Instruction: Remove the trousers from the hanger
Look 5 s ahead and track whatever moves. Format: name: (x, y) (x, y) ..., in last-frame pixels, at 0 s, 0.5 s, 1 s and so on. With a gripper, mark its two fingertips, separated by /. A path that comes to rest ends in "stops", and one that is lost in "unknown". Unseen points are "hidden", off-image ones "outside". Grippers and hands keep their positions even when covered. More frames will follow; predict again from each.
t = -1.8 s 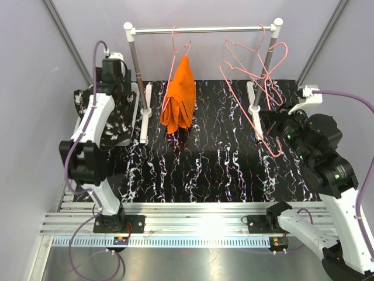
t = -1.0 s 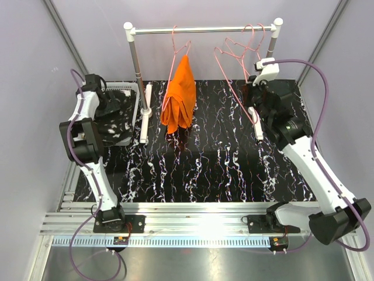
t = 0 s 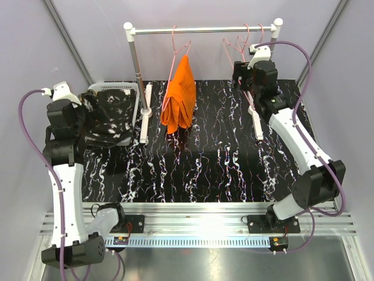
orange trousers: (179, 98) (179, 98) (179, 98) (181, 97) (183, 98) (193, 96) (198, 88) (211, 96) (215, 100) (216, 95) (207, 103)
pink wire hanger: (176, 67) (176, 67) (176, 67) (178, 67) (181, 65) (189, 58) (199, 51) (218, 58) (223, 63) (227, 60) (218, 71)
robot's left gripper: (80, 119)/(103, 109) (80, 125)/(102, 113) (83, 123)/(104, 112) (88, 122)/(109, 113) (112, 117)/(132, 113) (142, 111)/(162, 114) (175, 98)/(195, 108) (197, 87)/(217, 100) (207, 94)/(222, 105) (214, 94)/(215, 94) (201, 92)/(202, 92)
robot's right gripper: (234, 76)/(253, 75) (204, 59)/(227, 60) (165, 84)/(185, 83) (181, 89)/(181, 89) (185, 84)/(185, 84) (191, 75)/(191, 75) (199, 68)/(199, 68) (221, 79)/(221, 79) (225, 84)/(225, 84) (227, 85)/(227, 85) (222, 95)/(222, 95)

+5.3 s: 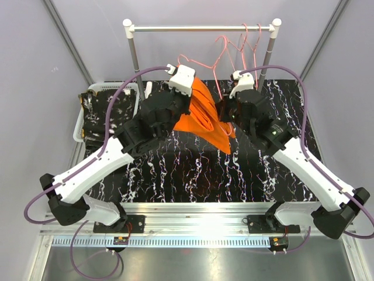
orange trousers: (203, 114) (174, 92) (106, 107) (82, 113) (94, 110) (102, 108) (107, 108) (111, 108) (110, 109) (107, 108) (106, 107)
pink wire hanger: (212, 83) (215, 106) (217, 104) (220, 102) (220, 105) (221, 108) (219, 108) (219, 98) (214, 71) (210, 67) (210, 65)
robot's left gripper: (187, 87)/(189, 87) (149, 66)/(150, 67) (66, 67)/(68, 67) (82, 89)/(84, 89) (114, 85)/(115, 86) (105, 93)/(123, 92) (88, 102)/(106, 92) (98, 121)/(113, 110) (91, 113)/(107, 99) (85, 131)/(107, 121) (92, 136)/(117, 132)
robot's right gripper: (217, 105)/(217, 105) (219, 123)/(219, 123) (222, 122)/(222, 122) (225, 122)/(225, 122) (226, 127)/(226, 127) (226, 127)/(226, 127) (225, 128)/(225, 128) (225, 123)/(225, 123) (218, 88)/(218, 88) (211, 81)/(211, 81) (206, 86)/(221, 85)

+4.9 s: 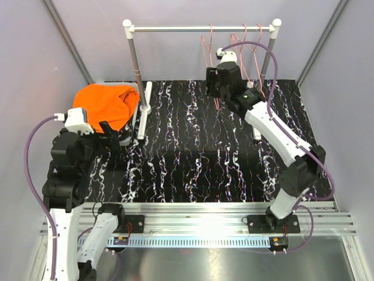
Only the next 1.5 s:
robot's left gripper: (92, 135)/(117, 131) (92, 144)/(117, 142) (91, 148)/(116, 146) (94, 149)/(118, 147)
robot's right gripper: (206, 86)/(218, 86) (232, 91)/(256, 90) (257, 129)/(282, 129) (266, 133)/(292, 134)

